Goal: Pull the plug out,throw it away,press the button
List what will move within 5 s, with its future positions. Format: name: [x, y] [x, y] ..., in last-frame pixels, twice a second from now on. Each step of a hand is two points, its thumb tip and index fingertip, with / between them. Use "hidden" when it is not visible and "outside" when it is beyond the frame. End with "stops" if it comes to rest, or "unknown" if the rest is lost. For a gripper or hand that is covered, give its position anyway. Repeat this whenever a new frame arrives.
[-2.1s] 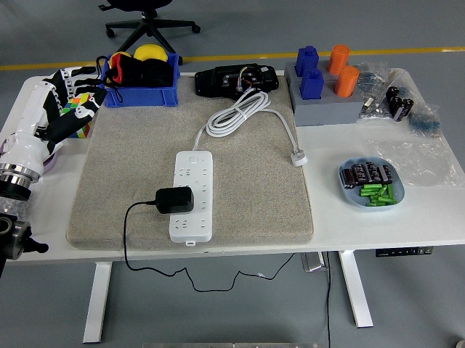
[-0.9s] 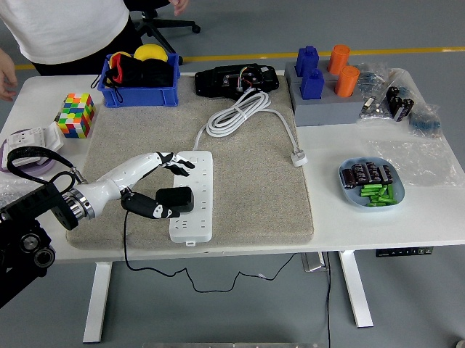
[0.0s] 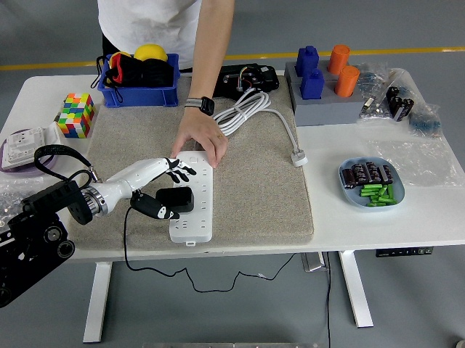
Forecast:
black power adapter plug: [174, 200] [174, 200] [174, 200] [172, 184] [158, 174] [143, 174] [142, 178] [134, 177] stops
white and black robot hand: [179, 217]/[195, 173] [180, 215]/[197, 176] [178, 213]/[190, 186] [176, 198]/[186, 170] [163, 187]/[170, 160] [149, 185]/[154, 157] [152, 183]/[158, 144] [174, 175]/[181, 128] [184, 172]/[194, 143] [178, 171]/[187, 162] [183, 171]/[193, 161]
human hand with watch on the right: [172, 157]/[214, 167] [174, 158]/[214, 166] [174, 159]/[214, 166] [175, 156]/[213, 167] [182, 152]/[214, 167] [190, 149]/[215, 167] stops
human hand on the left: outside outside outside [70, 7]/[62, 13] [74, 14]/[66, 20] [78, 23]/[72, 30] [81, 27]/[75, 34] [84, 27]/[80, 34] [86, 28]/[83, 35] stops

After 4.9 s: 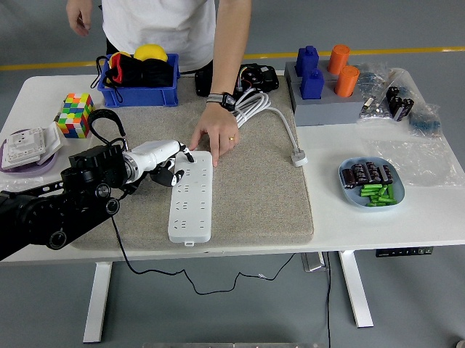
white and black robot hand: [182, 172]/[193, 161] [186, 170]/[195, 160] [184, 170]/[194, 159] [182, 170]/[192, 159] [185, 170]/[195, 159] [172, 138]/[174, 114] [128, 100]/[115, 63] [80, 80]/[60, 49] [55, 66]/[33, 41] [59, 72]/[39, 51] [60, 79]/[43, 61]
human hand with watch on the right: [190, 149]/[215, 166] [191, 149]/[215, 166] [190, 149]/[215, 166] [190, 149]/[215, 166] [191, 149]/[216, 166] [190, 150]/[216, 166] [186, 112]/[208, 123] [179, 56]/[196, 59] outside outside outside

